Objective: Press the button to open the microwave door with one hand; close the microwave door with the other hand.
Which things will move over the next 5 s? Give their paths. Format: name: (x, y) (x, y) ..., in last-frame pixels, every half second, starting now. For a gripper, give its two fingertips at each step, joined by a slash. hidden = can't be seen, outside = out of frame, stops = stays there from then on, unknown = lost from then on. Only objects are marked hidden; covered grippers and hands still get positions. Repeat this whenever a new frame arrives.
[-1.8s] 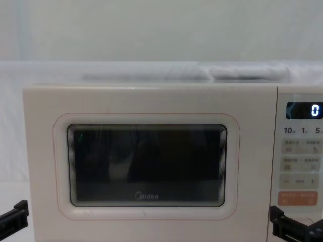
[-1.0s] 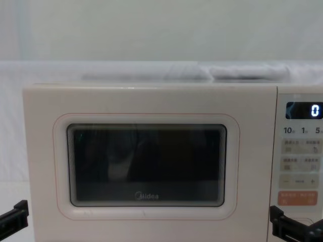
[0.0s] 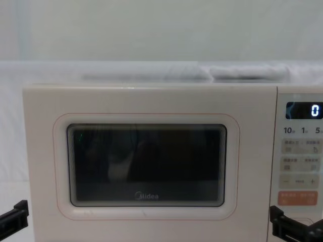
right gripper: (273, 212)/(322, 200) (279, 210)/(320, 202) (292, 209)/(312, 205) (301, 208)/(307, 207) (301, 208)/(307, 207) (300, 209)/(306, 208) (296, 216)/(302, 215) (289, 225)/(295, 224) stops

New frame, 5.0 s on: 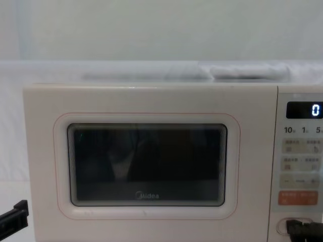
cream microwave door: (150, 165) (151, 165) (155, 170) (120, 177) (88, 177) (56, 177) (23, 176) stops
right gripper: (289, 226)/(295, 225) (290, 225)/(296, 224) (284, 224)/(290, 223) (285, 224)/(291, 223) (294, 219)/(300, 217) (304, 213)/(310, 212) (313, 207)/(319, 206) outside outside outside outside

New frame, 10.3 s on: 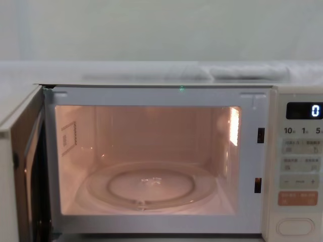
cream microwave door: (23, 176) (24, 176) (88, 177) (130, 177) (153, 175) (157, 173) (157, 171) (155, 169) (152, 166) (148, 164) (146, 163)
left gripper: outside (3, 96)/(0, 94) (47, 110)/(43, 107) (106, 126)/(100, 123) (150, 130)/(145, 127) (172, 116)/(167, 114) (194, 106)/(188, 105) (209, 104)/(202, 102) (210, 104)/(203, 103) (206, 103)/(199, 102) (209, 105)/(202, 104)

